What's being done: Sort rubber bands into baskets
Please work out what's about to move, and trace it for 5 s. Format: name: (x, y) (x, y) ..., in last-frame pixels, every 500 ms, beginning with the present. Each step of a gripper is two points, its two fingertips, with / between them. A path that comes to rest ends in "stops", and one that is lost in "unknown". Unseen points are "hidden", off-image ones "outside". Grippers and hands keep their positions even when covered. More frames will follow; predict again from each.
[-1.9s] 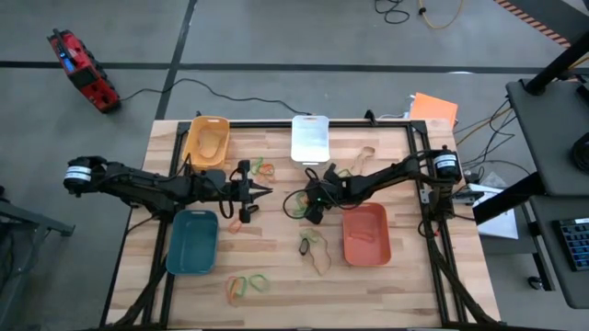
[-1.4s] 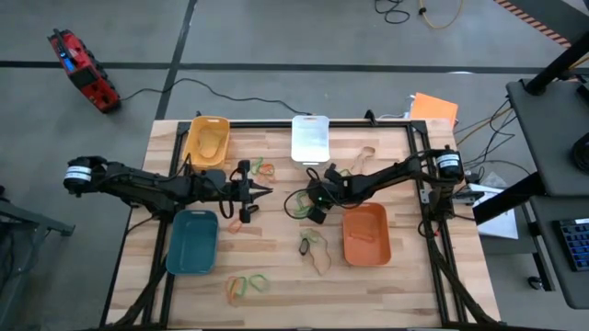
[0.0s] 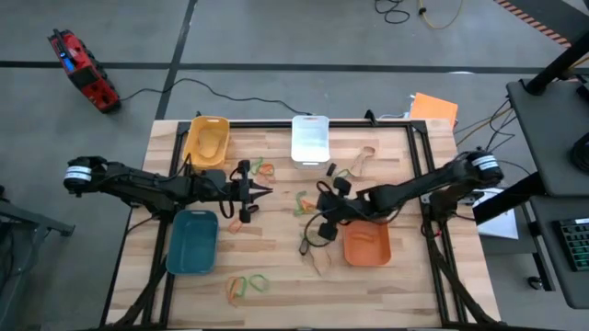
robot's left gripper: (273, 190)/(273, 190) (273, 191)/(273, 191) (273, 191)/(273, 191) (273, 191)/(273, 191) (273, 191)/(273, 191) (272, 191)/(272, 191) (272, 191)/(272, 191) (272, 192)/(272, 192) (271, 203)/(271, 203) (259, 222)/(259, 222) (250, 211)/(250, 212)
robot's right gripper: (315, 207)/(315, 206) (303, 208)/(306, 202) (302, 208)/(305, 202) (303, 205)/(303, 205) (306, 202)/(306, 202) (336, 215)/(336, 215) (356, 222)/(357, 221) (347, 215)/(352, 206) (321, 221)/(322, 210) (318, 218)/(319, 208) (318, 215)/(318, 204)

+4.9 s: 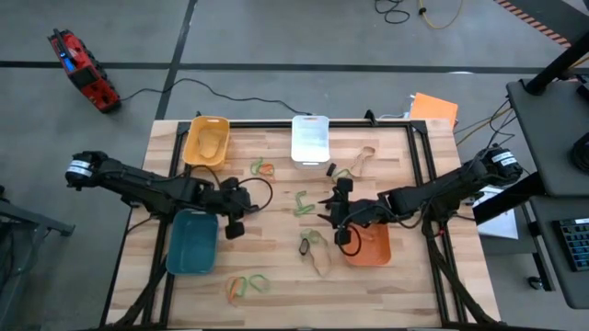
robot's left gripper: (250, 211)/(250, 212) (252, 207)/(253, 212) (251, 209)/(252, 215) (254, 213)/(254, 213) (249, 212)/(249, 212) (204, 234)/(204, 234) (195, 233)/(195, 233) (197, 226)/(198, 229) (214, 221)/(215, 226) (240, 212)/(240, 217) (249, 211)/(247, 216)
robot's right gripper: (318, 214)/(318, 204) (318, 215)/(318, 204) (318, 214)/(318, 203) (318, 214)/(319, 203) (318, 213)/(319, 203) (318, 213)/(319, 202) (318, 213)/(319, 202) (318, 213)/(319, 202) (318, 213)/(319, 202) (314, 207)/(316, 198) (312, 194)/(314, 186)

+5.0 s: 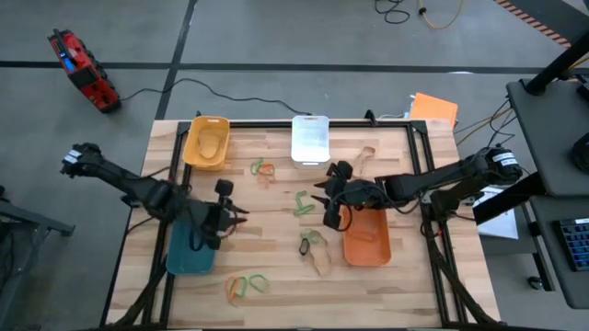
robot's left gripper: (248, 213)/(247, 218) (245, 182)/(245, 187) (247, 182)/(247, 187) (248, 182)/(248, 187) stops
robot's right gripper: (311, 195)/(314, 186) (308, 189)/(310, 181) (299, 196)/(299, 189) (300, 197)/(300, 190) (302, 198)/(301, 191) (302, 199)/(301, 195) (301, 195)/(301, 195) (296, 157)/(296, 157) (306, 130)/(306, 130) (305, 132)/(308, 127) (300, 161)/(302, 152)

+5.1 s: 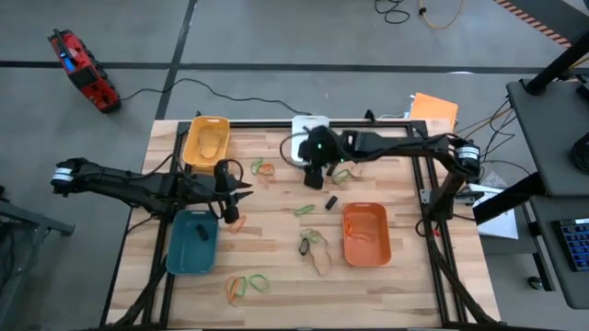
orange rubber band: (237, 224) (237, 224) (237, 224) (237, 224) (237, 224) (237, 224) hidden hidden (271, 210) (278, 209) (283, 207)
robot's left gripper: (252, 187)/(253, 192) (255, 198)/(256, 203) (235, 211)/(236, 215) (237, 213)/(239, 217) (240, 212)/(244, 220) (241, 213)/(244, 220) (244, 218)/(244, 218) (264, 210)/(264, 210) (273, 206)/(273, 206) (282, 205)/(282, 205) (287, 205)/(287, 205)
robot's right gripper: (298, 168)/(300, 160) (310, 207)/(309, 198) (318, 223)/(316, 215) (317, 223)/(315, 215) (316, 223)/(315, 214) (315, 223)/(313, 214) (315, 223)/(313, 214) (311, 223)/(309, 215) (292, 213)/(292, 204) (280, 209)/(282, 195) (276, 207)/(277, 198)

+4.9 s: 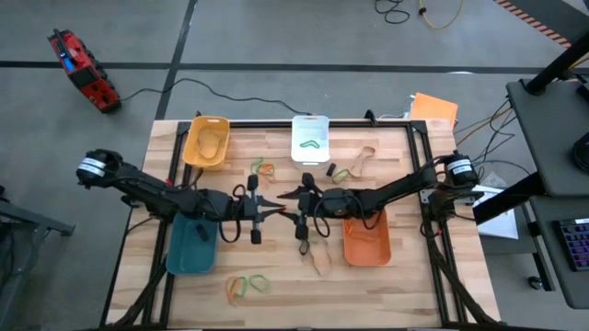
orange rubber band: (283, 208) (283, 204) hidden hidden hidden (360, 235) stops
robot's left gripper: (286, 207)/(286, 207) (284, 200)/(285, 206) (280, 198)/(282, 209) (278, 194)/(280, 204) (278, 194)/(280, 204) (273, 197)/(276, 207) (251, 227)/(250, 237) (247, 234)/(247, 244) (246, 239)/(246, 249) stops
robot's right gripper: (275, 210)/(277, 198) (280, 203)/(280, 203) (312, 209)/(312, 209) (351, 213)/(351, 213) (353, 218)/(356, 210) (321, 216)/(324, 204) (309, 217)/(310, 205) (308, 217)/(309, 205) (307, 218)/(309, 206) (303, 222)/(304, 209) (303, 222)/(304, 209)

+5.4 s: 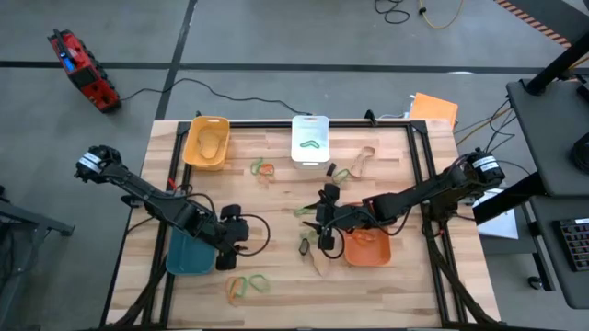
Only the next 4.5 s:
robot's left gripper: (248, 237)/(247, 247) (249, 235)/(248, 245) (251, 226)/(251, 237) (261, 215)/(260, 225) (264, 214)/(263, 224) (260, 209)/(259, 217) stops
robot's right gripper: (303, 222)/(304, 209) (303, 224)/(305, 211) (303, 224)/(305, 211) (294, 215)/(297, 202) (311, 189)/(318, 180) (333, 178)/(340, 172) (337, 169)/(340, 167) (333, 119)/(333, 119) (328, 103)/(328, 103) (350, 158)/(350, 158)

